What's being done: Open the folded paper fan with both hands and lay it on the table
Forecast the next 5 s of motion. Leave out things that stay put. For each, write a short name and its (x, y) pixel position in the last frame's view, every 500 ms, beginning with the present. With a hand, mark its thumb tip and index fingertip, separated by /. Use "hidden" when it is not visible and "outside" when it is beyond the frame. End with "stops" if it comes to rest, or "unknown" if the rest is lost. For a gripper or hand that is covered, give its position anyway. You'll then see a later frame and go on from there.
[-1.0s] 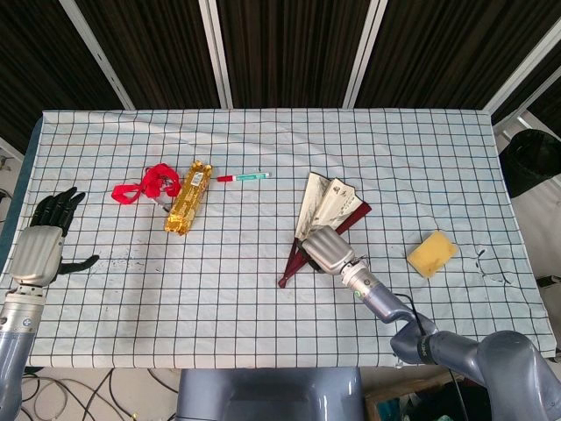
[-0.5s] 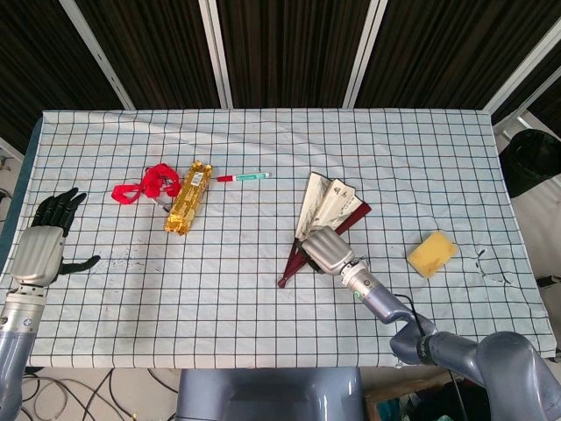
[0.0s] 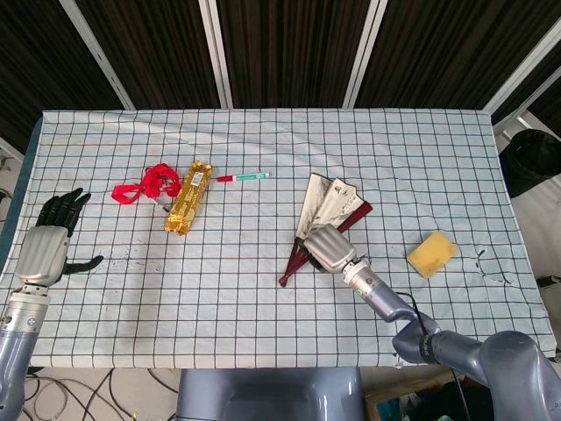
folding paper fan with dark red ribs: (323, 218) (314, 213) (288, 204) (262, 197) (267, 196) (264, 184) (257, 179) (251, 178) (250, 179) (262, 174) (289, 175)
left robot hand: (103, 257)/(90, 194) (111, 254)/(102, 190) (131, 241)/(127, 181) (158, 222)/(160, 173) (187, 209)/(191, 174) (209, 216)/(212, 184) (225, 213)/(226, 184) (234, 206)/(235, 184) (234, 196)/(234, 185) (221, 189)/(221, 183) (205, 188)/(205, 181)
right robot hand: (307, 254)/(299, 242) (297, 242)/(291, 231) (283, 219)/(278, 211) (273, 199)/(271, 193) (271, 184)/(269, 178) (269, 173)/(267, 166) (261, 169)/(261, 163) (258, 169)/(257, 162) (263, 170)/(261, 163) (289, 172)/(288, 163) (332, 168)/(332, 162)

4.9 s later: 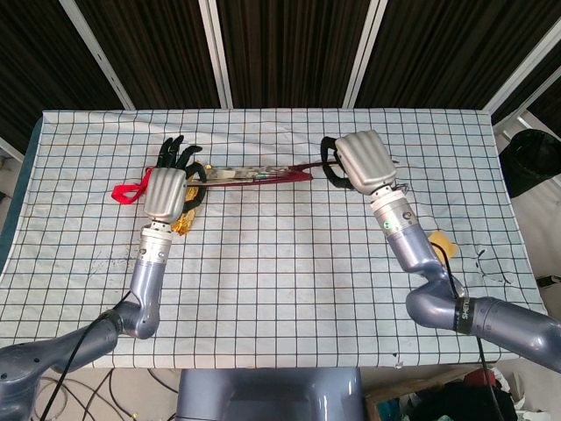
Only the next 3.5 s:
folding paper fan with dark red ribs: (280, 174) (321, 179) (327, 190) (331, 205) (341, 224) (346, 236) (348, 246) (348, 251)
left robot hand: (204, 187)/(204, 180) (208, 190)/(207, 185) (209, 203)/(210, 196) (205, 226)/(206, 217) (203, 235)/(202, 229) (200, 238)/(199, 233) (181, 247)/(181, 221) (167, 253)/(168, 211)
right robot hand: (325, 167)/(325, 160) (359, 175)/(359, 168) (373, 192)/(373, 187) (379, 220)/(379, 213) (382, 244)/(381, 236) (385, 264)/(385, 257) (393, 296)/(385, 261) (398, 318)/(384, 261)

